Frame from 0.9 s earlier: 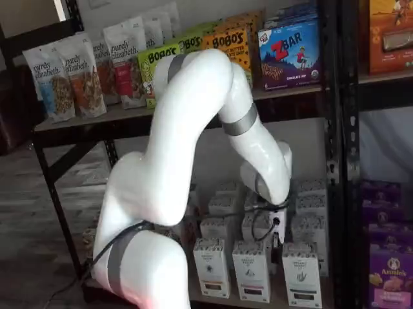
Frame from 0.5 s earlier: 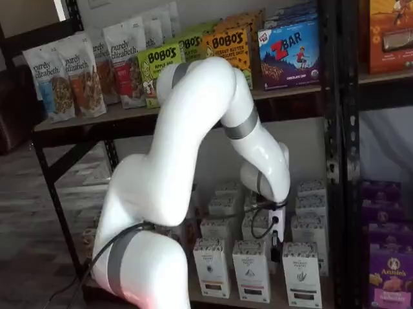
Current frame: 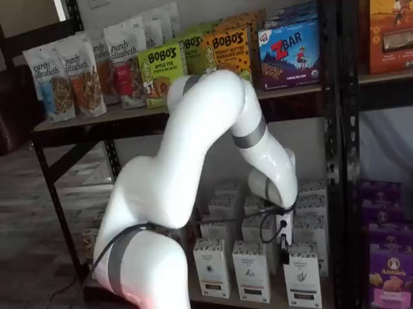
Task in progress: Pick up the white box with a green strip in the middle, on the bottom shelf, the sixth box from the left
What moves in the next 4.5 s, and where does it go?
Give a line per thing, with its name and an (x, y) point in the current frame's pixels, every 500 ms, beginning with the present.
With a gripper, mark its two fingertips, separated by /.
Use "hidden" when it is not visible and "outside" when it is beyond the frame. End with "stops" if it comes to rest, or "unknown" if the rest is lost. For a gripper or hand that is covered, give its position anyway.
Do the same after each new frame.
white box with green strip: (302, 276) (302, 276) (302, 276) (302, 276) (302, 276) (302, 276) (297, 279) (288, 282) (274, 281) (266, 280)
gripper: (284, 257)/(285, 234) (289, 259)/(290, 237) (291, 261)/(292, 240) (293, 266)/(293, 244) (294, 264)/(294, 246) (295, 261)/(295, 247) (292, 265)/(292, 250) (280, 267)/(281, 251) (265, 269)/(266, 252) (251, 263)/(254, 246)

